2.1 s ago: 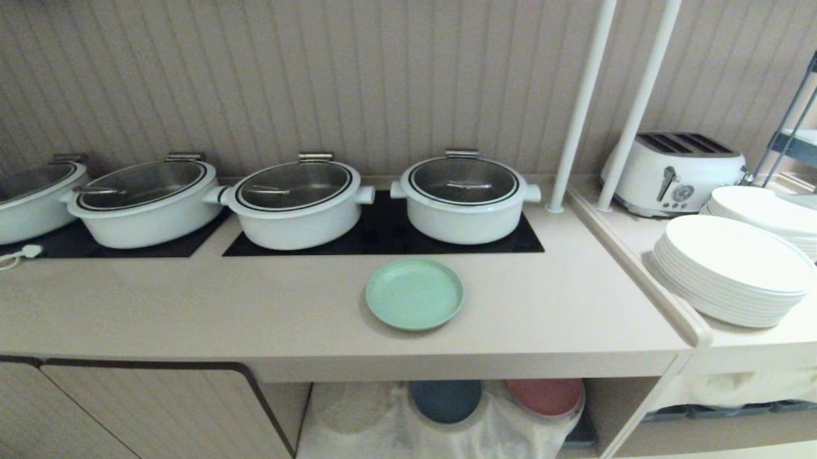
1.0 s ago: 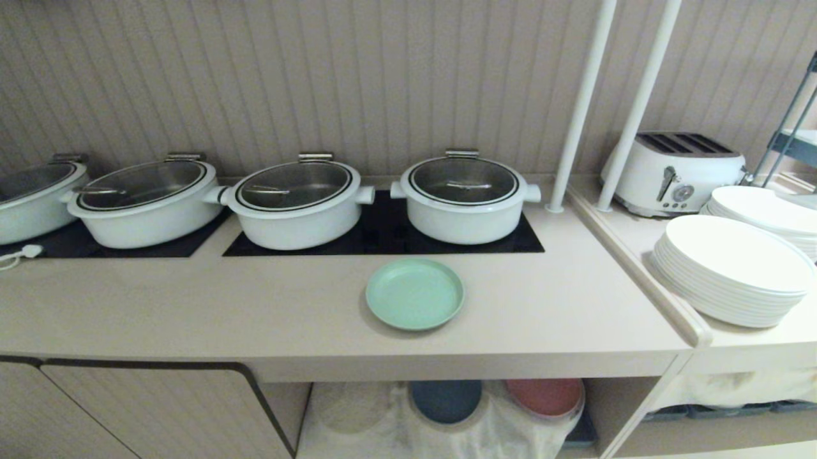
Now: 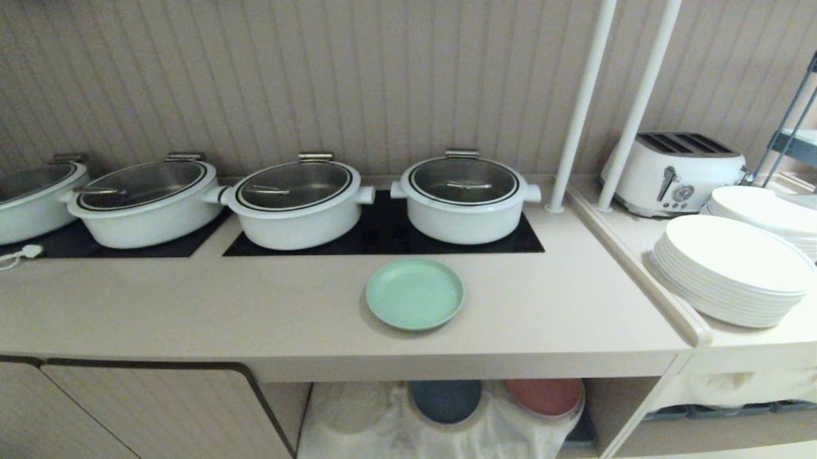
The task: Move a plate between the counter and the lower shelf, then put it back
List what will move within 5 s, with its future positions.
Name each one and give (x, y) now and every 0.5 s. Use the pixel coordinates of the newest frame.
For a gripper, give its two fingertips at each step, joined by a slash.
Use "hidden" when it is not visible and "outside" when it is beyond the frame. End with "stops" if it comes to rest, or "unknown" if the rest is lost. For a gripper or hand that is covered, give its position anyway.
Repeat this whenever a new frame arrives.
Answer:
mint green plate: (415, 295) (415, 295) (415, 297) (415, 313) (414, 325) stops
robot's right gripper: outside outside outside outside outside outside outside outside outside (730, 282)/(732, 280) (584, 284)/(585, 283)

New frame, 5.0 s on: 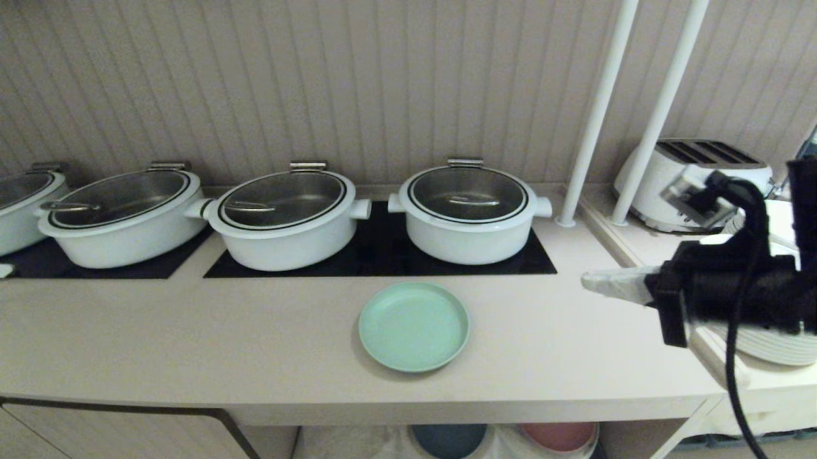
robot's right gripper: (584, 284)/(585, 283) (490, 294)/(491, 293) (452, 323)/(454, 322) (460, 332)/(462, 331) (468, 321)/(470, 321) (473, 316)/(475, 316) (471, 319)/(473, 319) (466, 322)/(478, 320) (451, 324)/(490, 316) (438, 322)/(486, 314) (438, 328)/(490, 320)

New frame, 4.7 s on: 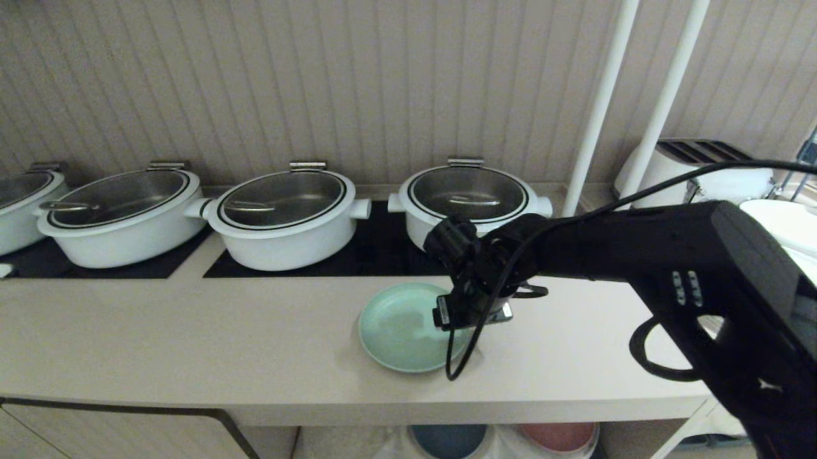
robot's right gripper: (439, 326)/(488, 318) (439, 330)/(490, 321) (440, 327)/(491, 320) (439, 329)/(490, 321) (438, 328)/(489, 320) (438, 329)/(489, 321) (438, 331)/(489, 321) (441, 331)/(487, 322) (459, 328)/(468, 326) (461, 328)/(467, 326) (467, 322)/(471, 321)

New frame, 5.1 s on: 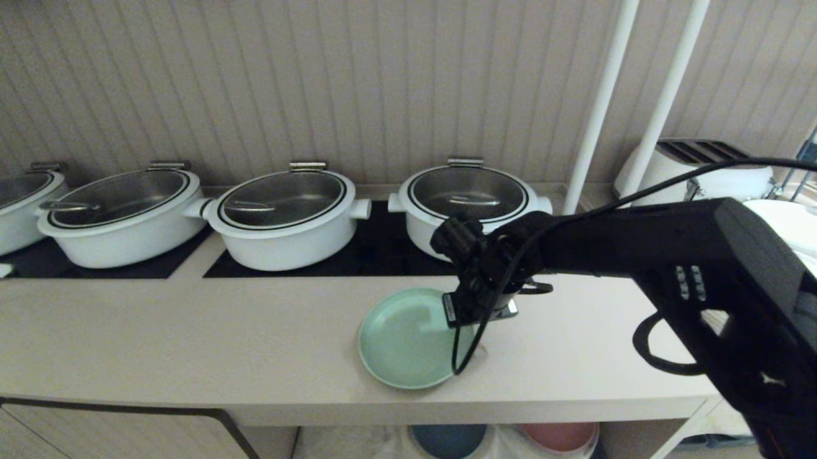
mint green plate: (416, 338) (428, 335) (434, 331) (439, 319) (449, 310) (468, 309) (501, 310) (553, 323) (613, 350) (670, 384) (703, 425)
robot's right gripper: (467, 319)/(471, 319) (481, 317)/(484, 317) (486, 314)/(489, 314) (489, 305)/(492, 306) (506, 298)/(510, 299) (530, 298)/(534, 299) (567, 300)/(572, 301) (625, 315)/(630, 317) (699, 350)/(704, 352) (776, 379)/(782, 381) outside

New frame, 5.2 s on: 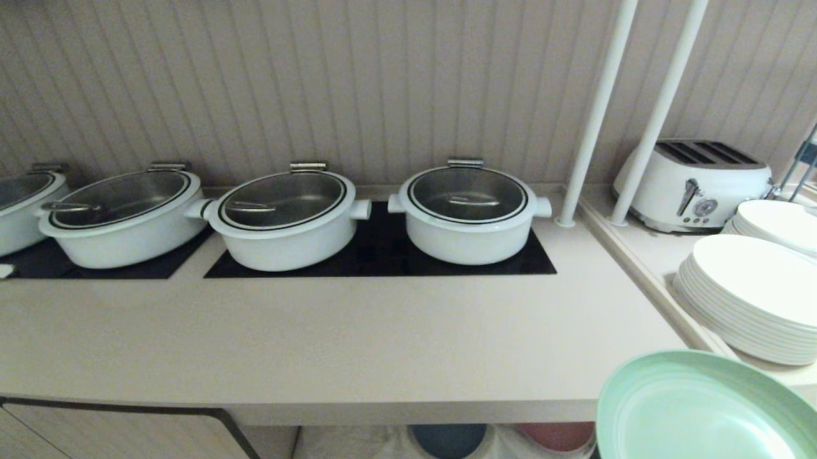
mint green plate: (716, 441) (707, 457) (704, 458) (698, 457) (693, 455) (691, 452) stops

